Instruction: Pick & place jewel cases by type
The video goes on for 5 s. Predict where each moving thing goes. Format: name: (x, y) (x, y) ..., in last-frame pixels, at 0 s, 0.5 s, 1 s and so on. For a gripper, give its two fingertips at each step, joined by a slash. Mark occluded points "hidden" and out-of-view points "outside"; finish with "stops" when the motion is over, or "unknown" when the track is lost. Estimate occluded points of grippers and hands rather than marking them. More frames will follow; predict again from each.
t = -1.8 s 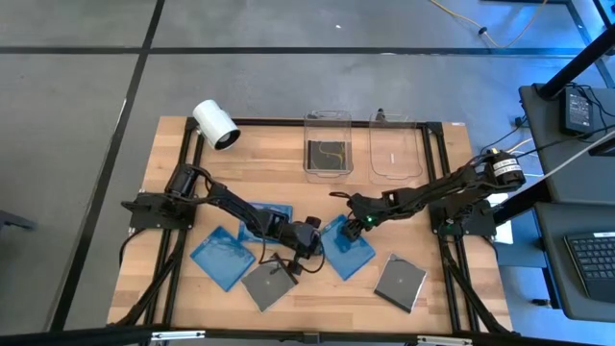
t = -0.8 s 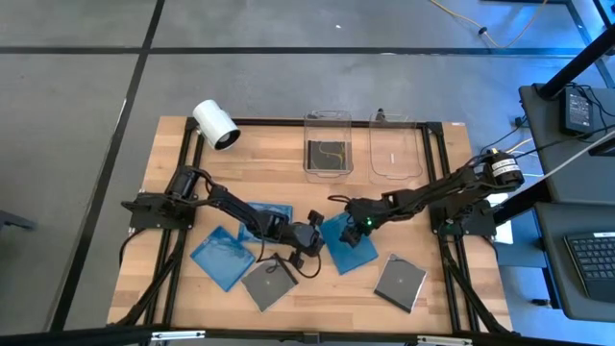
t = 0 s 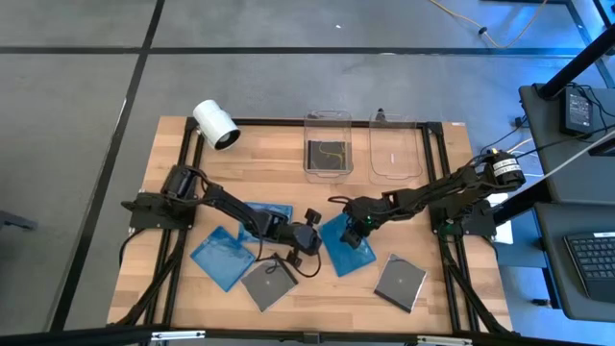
blue jewel case: (346, 244) (342, 246) (339, 248) (337, 234) (358, 182) (384, 144) (393, 142) (387, 146) (387, 148) (388, 149) (393, 152)
robot's left gripper: (322, 240)/(322, 240) (306, 222)/(306, 222) (295, 216)/(295, 216) (286, 214)/(285, 214) (280, 216)/(280, 216) stops
robot's right gripper: (341, 242)/(343, 239) (335, 242)/(336, 240) (335, 240)/(335, 238) (333, 226)/(333, 225) (353, 170)/(354, 169) (394, 128)/(396, 128) (397, 135)/(399, 135) (387, 137)/(389, 137) (386, 140)/(389, 140) (384, 141)/(391, 139) (396, 147)/(405, 144)

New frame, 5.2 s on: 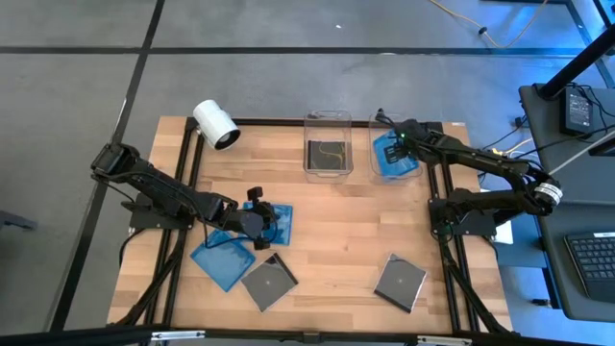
robot's left gripper: (280, 217)/(280, 217) (280, 217)/(280, 217) (280, 217)/(280, 217) (282, 217)/(282, 218) (303, 225)/(303, 226) (319, 236)/(319, 237) (324, 237)/(324, 238) (324, 237)/(323, 238) (323, 238)/(323, 239) (330, 248)/(330, 249) (332, 254)/(332, 255)
robot's right gripper: (400, 146)/(409, 143) (396, 139)/(405, 137) (389, 136)/(398, 132) (380, 200)/(384, 192) (411, 261)/(411, 250) (429, 271)/(428, 260) (427, 279)/(425, 268) stops

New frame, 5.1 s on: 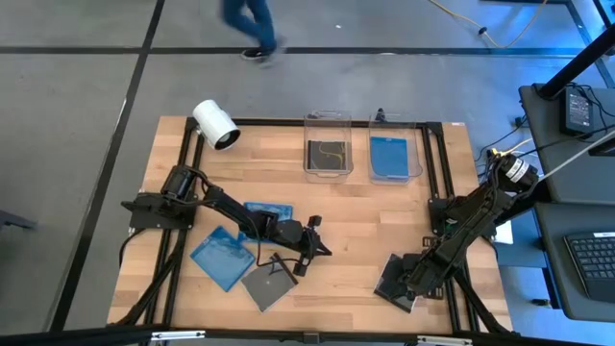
black jewel case: (400, 283) (400, 283) (400, 283) (400, 283) (397, 284) (388, 287) (377, 289) (372, 289) stops
robot's left gripper: (332, 254)/(332, 255) (332, 254)/(332, 254) (332, 254)/(332, 254) (332, 254)/(332, 254) (332, 254)/(332, 254) (327, 269)/(325, 273) (332, 270)/(328, 277) (337, 294)/(332, 301) (349, 305)/(344, 312) (348, 306)/(344, 313) (354, 305)/(350, 312)
robot's right gripper: (429, 279)/(429, 269) (433, 267)/(433, 257) (429, 275)/(428, 264) (429, 277)/(427, 266) (423, 282)/(422, 271) (413, 284)/(412, 273) (401, 283)/(401, 272) (396, 282)/(396, 271) (393, 280)/(394, 269) stops

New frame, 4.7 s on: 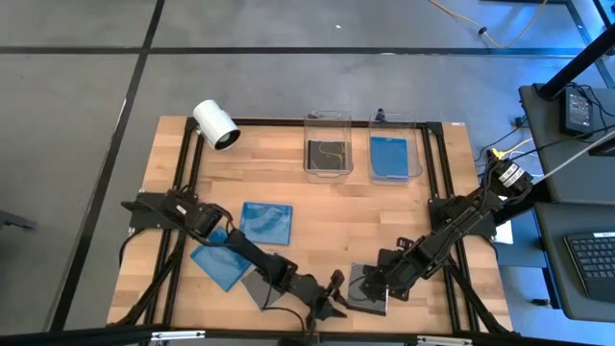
robot's left gripper: (352, 309)/(348, 316) (354, 304)/(350, 312) (350, 303)/(347, 311) (351, 308)/(347, 316) (347, 301)/(344, 308) (345, 301)/(341, 308) (343, 304)/(340, 311) (343, 306)/(339, 312) (336, 298)/(332, 304) (337, 288)/(333, 293) (337, 279)/(334, 285)
robot's right gripper: (391, 280)/(393, 270) (390, 280)/(392, 270) (389, 280)/(391, 270) (388, 281)/(390, 271) (386, 288)/(389, 278) (387, 271)/(390, 261) (381, 263)/(382, 252) (370, 260)/(369, 250) (375, 269)/(375, 258) (376, 279)/(377, 269) (380, 284)/(380, 274)

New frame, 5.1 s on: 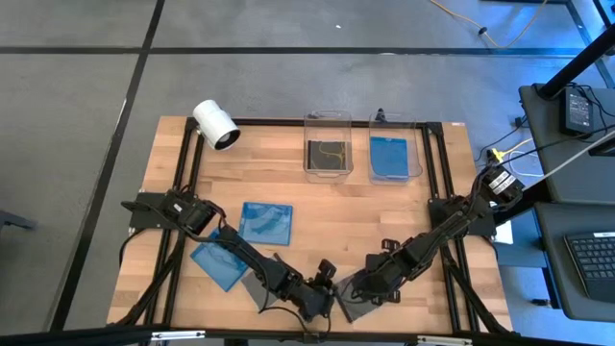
robot's left gripper: (337, 278)/(334, 283) (336, 270)/(333, 276) (335, 269)/(333, 275) (333, 266)/(330, 275) (332, 259)/(329, 268) (334, 259)/(330, 268) (335, 261)/(331, 270) (337, 262)/(334, 271) stops
robot's right gripper: (380, 284)/(381, 274) (380, 283)/(381, 272) (382, 282)/(383, 271) (382, 281)/(384, 271) (383, 283)/(384, 272) (391, 280)/(394, 270) (392, 306)/(394, 294) (388, 313)/(391, 302) (383, 313)/(386, 302) stops

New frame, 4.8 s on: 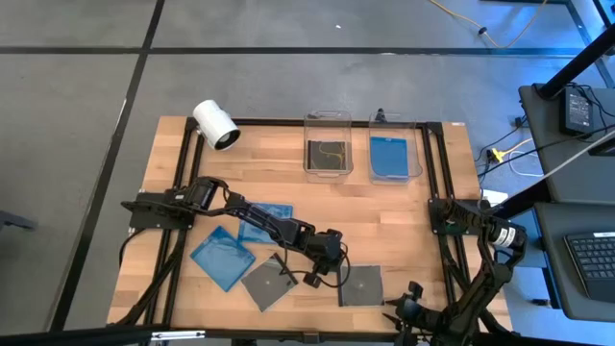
black jewel case: (360, 285) (360, 286) (360, 286) (360, 287) (359, 287) (359, 287) (358, 288) (356, 288) (354, 288) (348, 288) (340, 288)
robot's right gripper: (382, 313)/(385, 303) (382, 310)/(386, 299) (381, 309)/(385, 298) (380, 303)/(382, 298) (379, 301)/(380, 298) (375, 304)/(376, 301) (375, 305)/(375, 302) (370, 308)/(371, 305) (367, 304)/(368, 301) (363, 298)/(364, 295) (350, 287)/(351, 284)

